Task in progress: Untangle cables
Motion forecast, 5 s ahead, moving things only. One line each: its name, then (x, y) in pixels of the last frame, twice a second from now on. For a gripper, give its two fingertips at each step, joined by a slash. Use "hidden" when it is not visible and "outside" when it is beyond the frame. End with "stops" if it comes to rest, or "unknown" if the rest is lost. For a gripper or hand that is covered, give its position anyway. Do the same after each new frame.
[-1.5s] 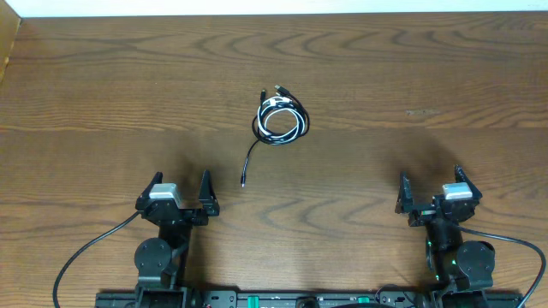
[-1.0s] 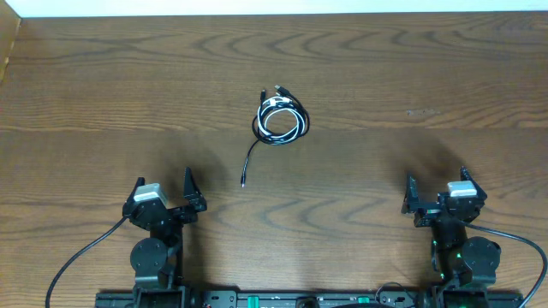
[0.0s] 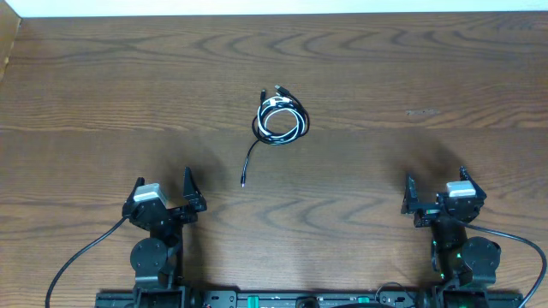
long black cable: (275, 127) (275, 127) (275, 127) (275, 127) (275, 127) (275, 127) (275, 127) (276, 127) (277, 128) (280, 132) (288, 142)
thin coiled black cable: (281, 119) (281, 119) (281, 119) (281, 119) (281, 119) (281, 119) (281, 119) (281, 120) (282, 121) (286, 125) (295, 135)
white cable: (281, 118) (281, 118) (281, 118) (281, 118) (281, 118) (281, 118) (281, 118) (281, 119) (282, 121) (286, 127) (295, 142)
robot's left gripper: (144, 180)/(187, 171) (144, 180)/(187, 171) (144, 180)/(187, 171) (133, 169)/(179, 158) (145, 143)/(192, 135) (238, 104)/(279, 111) (288, 126)/(315, 131) (289, 124)/(309, 125) (289, 125)/(303, 126) (298, 127)/(299, 128) (303, 112)/(305, 112)
robot's right gripper: (408, 174)/(457, 169) (408, 174)/(457, 169) (408, 174)/(457, 169) (410, 172)/(460, 165) (403, 150)/(451, 139) (390, 113)/(432, 105) (387, 118)/(422, 111) (387, 122)/(421, 116) stops

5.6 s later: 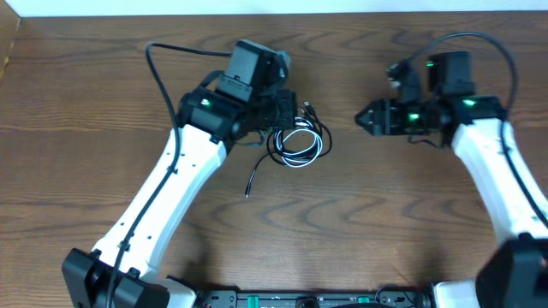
long black cable: (293, 145) (293, 145) (293, 145) (295, 144) (305, 138) (322, 138) (331, 143) (340, 148) stops
thin coiled black cable: (298, 139) (298, 139) (298, 138) (300, 137) (309, 139) (326, 150) (329, 147) stops
white cable: (299, 143) (299, 143) (299, 141) (301, 139) (314, 138) (330, 147) stops
robot's left gripper: (294, 111)/(295, 111) (271, 110)/(273, 110) (270, 110)/(273, 110) (269, 110)/(273, 109) (273, 110)/(276, 109) (273, 102)/(298, 103) (302, 99)/(323, 105) (312, 106)/(332, 113) (284, 125)/(309, 124) (291, 150)/(311, 146) (300, 148)/(313, 147)
robot's right gripper: (355, 119)/(376, 119) (320, 131)/(334, 130) (318, 133)/(328, 131) (322, 133)/(322, 133) (336, 97)/(336, 97) (338, 102)/(338, 102) (361, 81)/(361, 81) (362, 80)/(362, 80) (392, 98)/(397, 101) (406, 108)/(415, 112) (408, 110)/(418, 114)

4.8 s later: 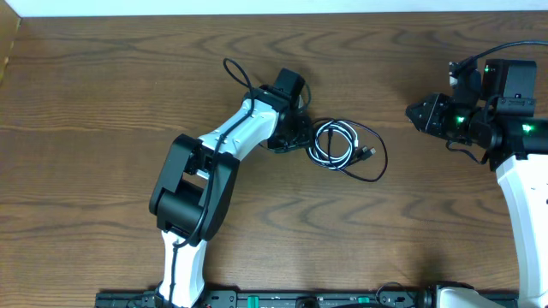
long black cable: (340, 148) (334, 152) (326, 139) (327, 123) (300, 127) (299, 128) (309, 118) (309, 115) (295, 124) (281, 133) (272, 125)
thin coiled black cable: (331, 145) (325, 147) (314, 132) (319, 120) (293, 129) (291, 132) (330, 121) (369, 120) (409, 134) (450, 147) (410, 141)
white cable: (332, 145) (324, 148) (313, 129) (319, 120) (293, 125) (291, 130) (324, 114) (354, 111) (380, 127) (406, 143) (381, 144)
robot's left gripper: (297, 148)/(312, 145) (305, 151)/(306, 151) (319, 102)/(320, 102) (316, 82)/(317, 82) (316, 83)/(317, 83) (316, 84)/(317, 84) (298, 87)/(300, 87) (223, 102)/(225, 102) (208, 102)/(210, 102) (133, 101)/(135, 100) (148, 69)/(149, 68)
robot's right gripper: (408, 110)/(417, 114) (410, 112)/(420, 115) (391, 102)/(400, 104) (347, 103)/(357, 103) (321, 96)/(331, 97) (291, 110)/(301, 111) (303, 119)/(303, 119) (402, 88)/(402, 88) (453, 119)/(453, 119) (483, 134)/(483, 134) (465, 129)/(465, 129)

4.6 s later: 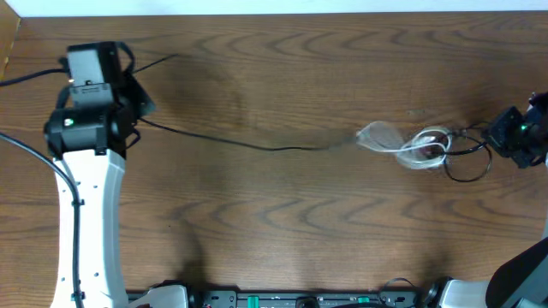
long black cable: (278, 134) (270, 122) (262, 110) (266, 100) (284, 108) (287, 93) (309, 127) (336, 175) (353, 204) stops
thin coiled black cable: (458, 150) (397, 139) (337, 129) (300, 123) stops
white cable: (411, 146) (374, 143) (337, 140) (315, 139) stops
robot's left gripper: (121, 100)/(123, 99) (162, 54)/(164, 54) (215, 42)/(216, 42) (236, 32)/(237, 32) (276, 55)/(277, 55) (274, 57)/(280, 55) (273, 57)/(281, 55) (256, 76)/(269, 72) (203, 108)/(222, 100) (197, 111)/(217, 104) (196, 110)/(217, 104)
robot's right gripper: (486, 135)/(486, 135) (448, 123)/(448, 123) (338, 97)/(340, 98) (309, 63)/(338, 61) (289, 61)/(299, 47) (306, 33)/(306, 33) outside (537, 43)/(540, 48) (415, 132)/(445, 143) (374, 201)/(407, 199) (362, 230)/(385, 219)

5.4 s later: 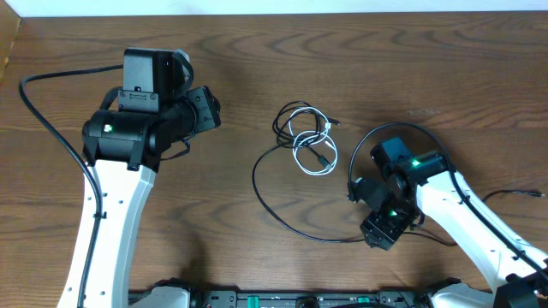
long black cable: (353, 204) (353, 204) (350, 202) (345, 194) (330, 150) (277, 178) (277, 190) (277, 190) (277, 190) (276, 189) (267, 133)
robot's left gripper: (196, 111)/(217, 105) (196, 112)/(217, 106) (196, 112)/(217, 106) (196, 112)/(217, 106) (196, 108)/(217, 102) (196, 107)/(217, 101) (177, 112)/(198, 103) (139, 125)/(158, 112) (128, 126)/(147, 113) (94, 138)/(110, 121) (95, 138)/(112, 121)
robot's right gripper: (369, 243)/(386, 223) (367, 252)/(390, 224) (369, 235)/(369, 235) (357, 220)/(357, 220) (329, 125)/(329, 125) (381, 22)/(381, 22) (322, 123)/(331, 118) (273, 218)/(278, 209) (248, 261)/(250, 251) (249, 258)/(249, 258) (237, 104)/(237, 104)

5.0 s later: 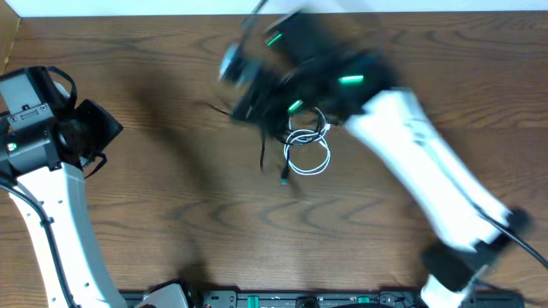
long black cable: (267, 133) (316, 68) (358, 60) (312, 3) (545, 157) (539, 90) (524, 68) stops
thin coiled black cable: (301, 121) (305, 119) (313, 127) stops
white cable: (307, 141) (315, 136) (332, 144) (333, 144) (333, 144) (333, 144) (333, 144) (333, 144) (333, 144) (331, 144) (334, 137)
robot's left gripper: (95, 138)/(112, 121) (109, 132)/(125, 116) (127, 125)/(143, 110) (134, 126)/(151, 113) (186, 114)/(206, 107) (188, 113)/(208, 107) (188, 113)/(208, 107) (183, 113)/(204, 107) (185, 120)/(206, 114) stops
robot's right gripper: (237, 104)/(237, 104) outside outside outside outside outside (523, 52)/outside (417, 70)/(444, 81) (359, 139)/(379, 142) (355, 154)/(369, 156) (359, 163)/(359, 163)

